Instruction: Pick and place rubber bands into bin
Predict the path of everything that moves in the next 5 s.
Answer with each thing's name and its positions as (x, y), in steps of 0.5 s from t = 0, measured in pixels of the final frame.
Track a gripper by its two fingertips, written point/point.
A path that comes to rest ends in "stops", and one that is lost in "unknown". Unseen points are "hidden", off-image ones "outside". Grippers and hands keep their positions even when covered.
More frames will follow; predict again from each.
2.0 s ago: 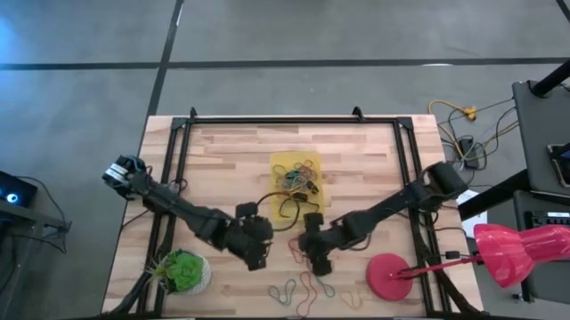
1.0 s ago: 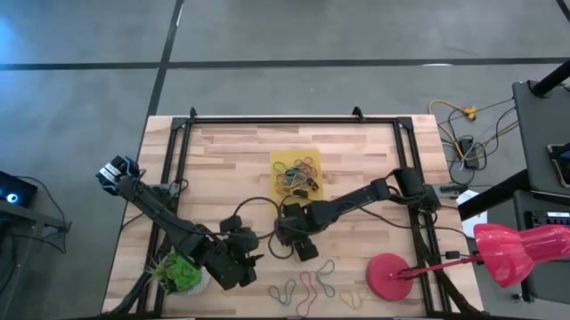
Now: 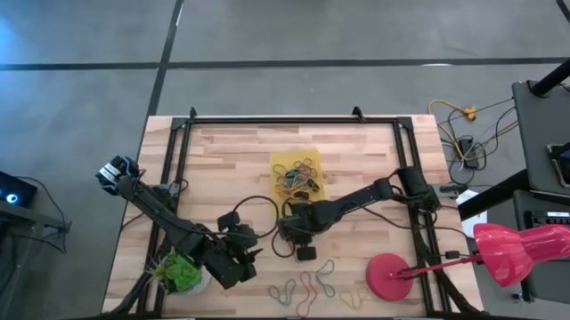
yellow plastic bin: (297, 184) (302, 195) stops
green rubber band: (282, 292) (282, 292) (282, 292) (282, 292) (282, 292) (282, 292) (282, 292) (282, 292) (283, 292) (284, 292) (289, 260)
robot's left gripper: (258, 237)/(262, 249) (258, 237)/(262, 249) (259, 237)/(262, 249) (259, 238)/(263, 249) (257, 243)/(261, 255) (277, 269)/(276, 282) (283, 292)/(279, 304) (282, 298)/(277, 310) (281, 296)/(278, 302) (278, 295)/(278, 295) (296, 240)/(296, 240)
robot's right gripper: (299, 240)/(298, 239) (295, 247)/(295, 247) (297, 207)/(297, 207) (302, 202)/(302, 201) (308, 235)/(307, 222) (330, 268)/(327, 254) (344, 284)/(341, 269) (347, 284)/(345, 269) (348, 281)/(347, 267) (350, 278)/(349, 264) (353, 269)/(352, 255)

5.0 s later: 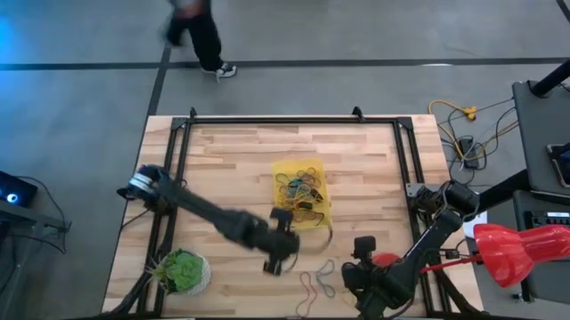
green rubber band: (289, 260) hidden (303, 191) stops
green rubber band: (325, 278) (325, 278) (325, 278) hidden hidden hidden hidden hidden hidden (314, 228) (295, 189)
robot's left gripper: (294, 246)/(294, 246) (302, 190)/(302, 190) (297, 218)/(296, 230) (276, 252)/(278, 263) (268, 257)/(270, 268) (268, 257)/(270, 268) (267, 255)/(268, 266) (267, 255)/(269, 266) (267, 255)/(269, 266) (268, 245)/(270, 256) (267, 244)/(270, 254)
robot's right gripper: (352, 270)/(352, 256) (353, 267)/(355, 253) (339, 284)/(335, 270) (325, 278)/(319, 266) (320, 278)/(313, 267) (319, 275)/(315, 267) (322, 277)/(319, 270) (325, 280)/(324, 275) (327, 279)/(327, 279) (320, 226)/(320, 226) (309, 188)/(309, 188)

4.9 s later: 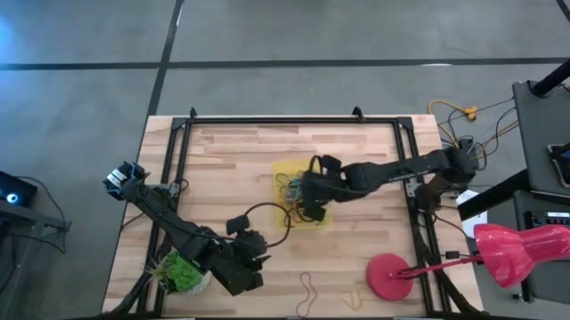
robot's right gripper: (309, 187)/(309, 187) (306, 205)/(307, 197) (314, 276)/(304, 264) (305, 283)/(299, 271) (306, 276)/(303, 267) (309, 278)/(308, 275) (309, 279)/(309, 279) (304, 220)/(304, 220) (301, 184)/(301, 184) (311, 207)/(310, 200) (350, 268)/(343, 256)

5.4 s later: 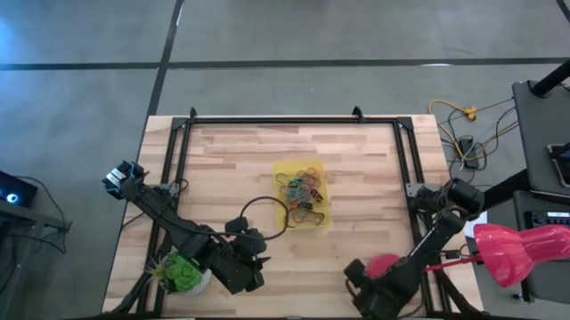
yellow rubber band: (352, 300) (352, 300) (352, 300) hidden hidden hidden hidden hidden (304, 189) stops
robot's left gripper: (267, 246)/(270, 257) (267, 246)/(270, 257) (267, 247)/(270, 257) (267, 246)/(270, 257) (267, 246)/(270, 257) (267, 246)/(270, 257) (265, 244)/(268, 254) (264, 216)/(267, 226) (276, 175)/(279, 185) (260, 153)/(265, 160) (267, 171)/(268, 180)
robot's right gripper: (363, 298)/(354, 287) (367, 304)/(358, 293) (358, 292)/(353, 285) (345, 280)/(345, 279) (314, 265)/(314, 265) (298, 197)/(298, 197) (302, 183)/(302, 180) (309, 201)/(307, 189) (333, 187)/(334, 177) (342, 176)/(343, 166) (341, 190)/(340, 181)

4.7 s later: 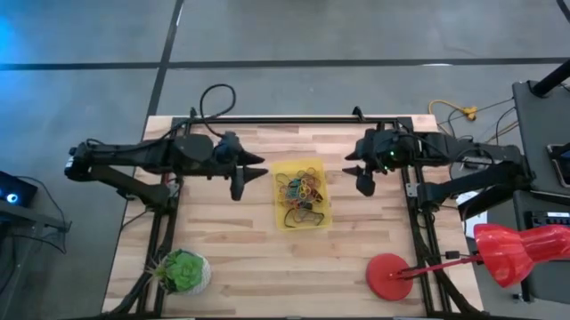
robot's left gripper: (264, 160)/(267, 169) (254, 168)/(253, 177) (232, 175)/(230, 184) (222, 183)/(219, 192) (226, 188)/(224, 196) (231, 192)/(229, 200) (227, 189)/(225, 197) (220, 184)/(217, 193) (219, 184)/(216, 192) (222, 186)/(220, 194) (225, 187)/(223, 196)
robot's right gripper: (342, 171)/(344, 162) (343, 188)/(343, 180) (345, 187)/(341, 181) (340, 182)/(337, 175) (338, 172)/(337, 166) (340, 186)/(338, 179) (343, 186)/(341, 180) (367, 184)/(363, 175) (398, 193)/(391, 182) (401, 200)/(393, 190) (395, 200)/(387, 190)

